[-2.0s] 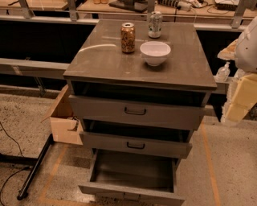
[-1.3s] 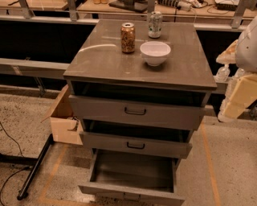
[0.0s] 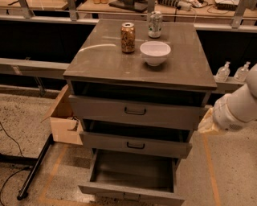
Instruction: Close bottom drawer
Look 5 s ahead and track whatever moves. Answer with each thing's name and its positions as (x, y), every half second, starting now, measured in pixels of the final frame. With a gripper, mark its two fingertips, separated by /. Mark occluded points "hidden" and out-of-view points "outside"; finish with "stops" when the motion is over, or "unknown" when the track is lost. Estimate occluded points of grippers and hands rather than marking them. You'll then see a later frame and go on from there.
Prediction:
white robot gripper with yellow fingers: (199, 127)/(199, 131) (190, 134)/(190, 138) (188, 138)/(188, 142) (179, 159)/(180, 163) (167, 177)/(167, 181) (147, 181)/(148, 185) (127, 182)/(127, 185) (126, 180)/(126, 183) (124, 183)/(124, 186) (121, 192)/(121, 195) (117, 195)/(117, 199)

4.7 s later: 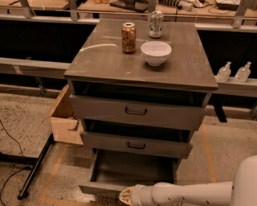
gray drawer with black handle: (132, 177) (132, 177) (132, 177) (132, 177) (132, 177) (132, 174) (133, 170) (133, 166) (133, 161) (134, 157) (134, 156)
white robot gripper with yellow fingers: (120, 195)/(120, 198) (116, 196)/(115, 199) (111, 196)/(111, 199) (110, 195)/(110, 198) (109, 193)/(108, 196) (111, 188)/(110, 191) (113, 182)/(112, 185) (115, 176)/(114, 179) (114, 169)/(114, 172) (110, 162)/(110, 165) (109, 160)/(109, 162)

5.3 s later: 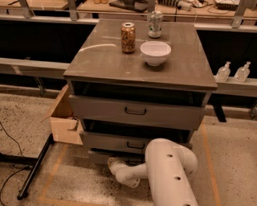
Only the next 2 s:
white robot gripper with yellow fingers: (110, 159)/(109, 162) (110, 160)/(109, 163) (109, 165)/(109, 168) (109, 166)/(108, 169) (108, 167)/(108, 170)

